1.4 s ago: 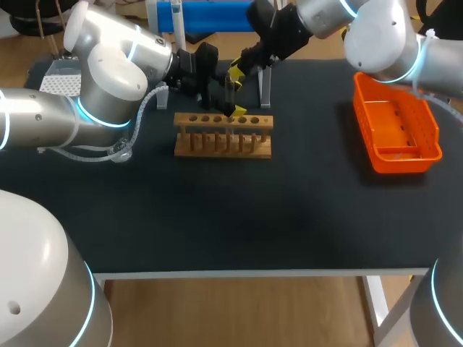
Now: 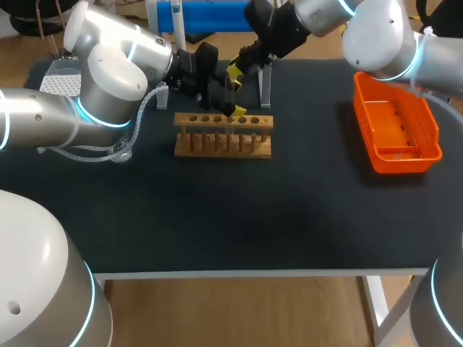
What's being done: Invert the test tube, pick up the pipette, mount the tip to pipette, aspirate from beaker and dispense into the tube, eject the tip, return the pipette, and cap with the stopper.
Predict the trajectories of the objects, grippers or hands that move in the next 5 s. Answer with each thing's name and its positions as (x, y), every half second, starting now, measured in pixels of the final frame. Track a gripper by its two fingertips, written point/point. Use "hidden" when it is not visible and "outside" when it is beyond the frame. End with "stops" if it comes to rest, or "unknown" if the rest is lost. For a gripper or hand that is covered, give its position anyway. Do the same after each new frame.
robot's right gripper: (227, 73)/(228, 69) (226, 72)/(227, 68) (224, 73)/(225, 69) (224, 81)/(225, 77) (223, 83)/(225, 79) (223, 96)/(227, 83) (225, 94)/(232, 70) (233, 86)/(237, 64) (231, 80)/(232, 66) (228, 72)/(228, 72) (225, 71)/(225, 71)

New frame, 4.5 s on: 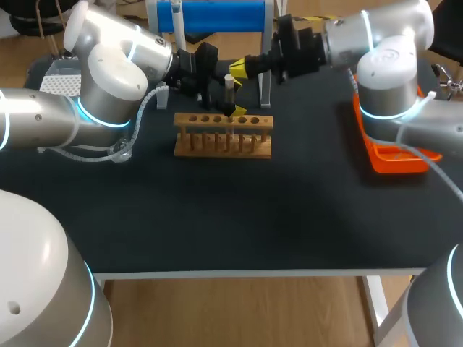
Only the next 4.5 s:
robot's left gripper: (241, 88)/(245, 111) (241, 88)/(245, 111) (241, 88)/(245, 111) (241, 88)/(245, 111) (241, 88)/(245, 111) (241, 88)/(245, 111) (241, 88)/(245, 111) (241, 88)/(245, 111) (241, 88)/(245, 111) (231, 86)/(236, 109)
robot's right gripper: (228, 72)/(228, 72) (225, 71)/(225, 71) (224, 71)/(224, 71) (223, 75)/(223, 75) (223, 76)/(223, 76) (224, 69)/(224, 67) (245, 69)/(247, 52) (270, 85)/(274, 65) (269, 92)/(273, 72) (269, 92)/(273, 72)

